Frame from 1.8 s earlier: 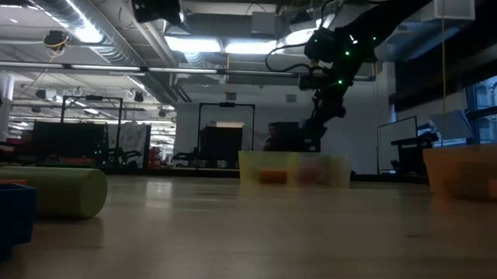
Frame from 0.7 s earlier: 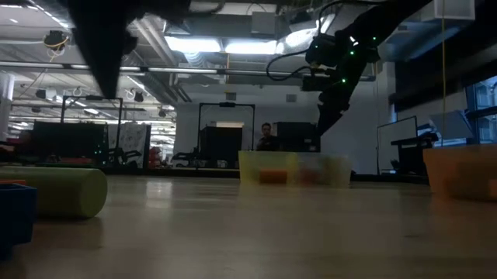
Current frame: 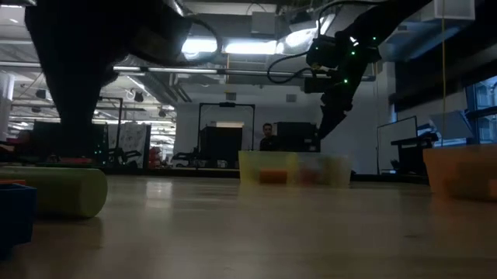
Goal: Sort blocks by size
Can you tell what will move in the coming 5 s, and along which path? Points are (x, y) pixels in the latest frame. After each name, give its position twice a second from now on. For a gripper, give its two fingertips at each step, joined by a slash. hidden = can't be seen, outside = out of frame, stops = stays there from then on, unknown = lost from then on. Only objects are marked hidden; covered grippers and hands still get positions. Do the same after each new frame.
dark green block: (64, 181) (64, 181) (64, 181) (44, 90) hidden hidden hidden hidden hidden hidden hidden
light green cylinder: (50, 192) (50, 192) (50, 192) (50, 192) (50, 192) (50, 192) (50, 192) (50, 192) (50, 192) (93, 186) (136, 180)
robot's left gripper: (81, 140)/(80, 137) (74, 173)/(72, 178) (78, 175)/(78, 177) (116, 117)/(117, 115) outside outside outside (111, 69)/(97, 47) (67, 149)/(30, 149) (39, 187)/outside (80, 185)/(63, 189)
robot's right gripper: (320, 138)/(320, 137) (323, 139)/(323, 138) (323, 139)/(323, 139) (315, 135)/(314, 136) (293, 103)/(287, 109) (312, 88)/(299, 97) (322, 92)/(307, 101) stops

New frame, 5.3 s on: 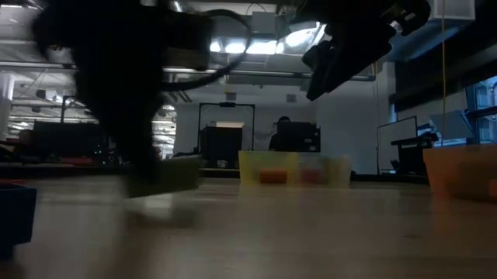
light green cylinder: (162, 177) (279, 114) (335, 67) (342, 35) (347, 14) (350, 7) (342, 19) (325, 43) (296, 89) (270, 131) (268, 164)
robot's left gripper: (149, 176)/(146, 177) (280, 131)/(286, 130) (330, 68)/(337, 63) (337, 41)/(345, 35) (344, 7)/outside (346, 4)/outside (341, 21)/(355, 12) (313, 89)/(327, 85) (295, 112)/(307, 111) (297, 104)/(308, 102) (224, 79)/(228, 60)
robot's right gripper: (324, 93)/(310, 100) (364, 22)/(354, 33) (358, 29)/(350, 41) (347, 23)/(341, 33) outside/(339, 1) outside outside/(329, 4) (316, 30)/(315, 34) (288, 85)/(292, 86) (256, 119)/(262, 119) (260, 132)/(265, 131)

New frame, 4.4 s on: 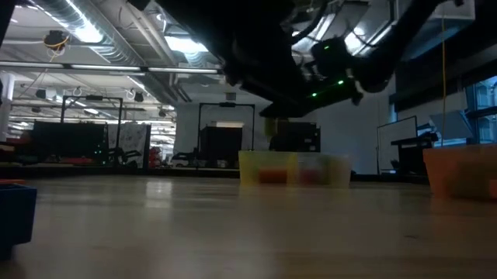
light green cylinder: (271, 123) (268, 164) stops
red-orange block: (5, 198) (5, 198) (5, 198) (5, 198) (5, 198) (5, 198) (13, 198) (35, 144) hidden hidden hidden
robot's left gripper: (297, 105)/(308, 104) (254, 82)/(261, 69) (98, 80)/(55, 40) (18, 120)/outside (10, 161)/outside (1, 162)/outside outside (15, 194)/outside outside outside outside
robot's right gripper: (261, 113)/(266, 113) (257, 133)/(263, 131) (277, 128)/(279, 130) (291, 129)/(287, 131) (304, 119)/(292, 123) (315, 114)/(298, 119) (316, 116)/(299, 120) (316, 115)/(299, 120) (309, 110)/(296, 117) stops

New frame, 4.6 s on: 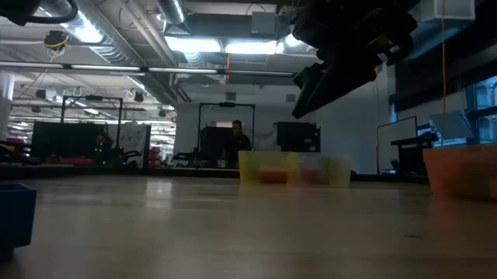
large blue block: (11, 219) (11, 219) (11, 219) (11, 219) (11, 219) (12, 219) (16, 220) (15, 220) (16, 210) (166, 169) (291, 124)
robot's left gripper: outside outside outside outside outside outside outside outside (2, 211)/(6, 199) (133, 184)/(133, 184) (307, 112)/(307, 112)
robot's right gripper: (309, 110)/(296, 117) (309, 110)/(296, 117) (310, 110)/(296, 117) (310, 110)/(296, 117) (315, 115)/(301, 121) (319, 117)/(304, 124) (319, 117)/(304, 124) (320, 118)/(305, 124) (324, 116)/(309, 122) (349, 46)/(334, 56) (381, 14)/(371, 35)

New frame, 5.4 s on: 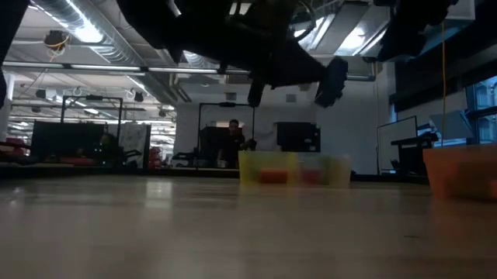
large blue block: (332, 82) (309, 78) (308, 69) (311, 70) (314, 74) (318, 77) (333, 63) (356, 45) (386, 38) (413, 37) (421, 37)
robot's left gripper: (326, 77)/(326, 77) (301, 71)/(301, 71) (302, 58)/(302, 58) (303, 57)/(303, 57) (305, 64)/(310, 60) (299, 67)/(307, 61) (282, 55)/(288, 50) (190, 14)/(192, 9) (150, 37)/(149, 30) (132, 40)/(128, 32) (119, 12)/(111, 5)
robot's right gripper: (382, 45)/(379, 60) (333, 53)/(337, 61) (304, 70)/(311, 73) (306, 72)/(310, 73) (313, 80)/(316, 80) (319, 86)/(321, 86) (328, 81)/(330, 81) (354, 48)/(355, 51) (386, 34)/(383, 42) (421, 42)/(417, 52) (424, 43)/(420, 52)

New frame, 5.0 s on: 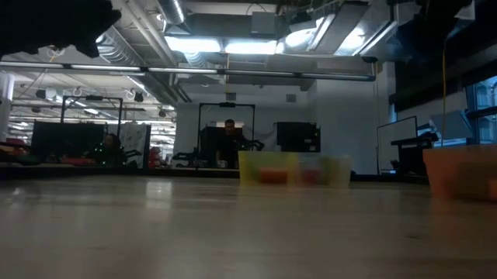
large blue block: (421, 37) (458, 21) hidden hidden hidden hidden hidden hidden hidden hidden hidden
robot's left gripper: (119, 12)/(111, 5) (127, 53)/(122, 48) (128, 66)/(123, 61) stops
robot's right gripper: (424, 43)/(420, 52) (479, 16)/(468, 29) outside outside outside outside outside outside (380, 54)/(372, 64) (385, 68)/(376, 78) (386, 86)/(377, 94)

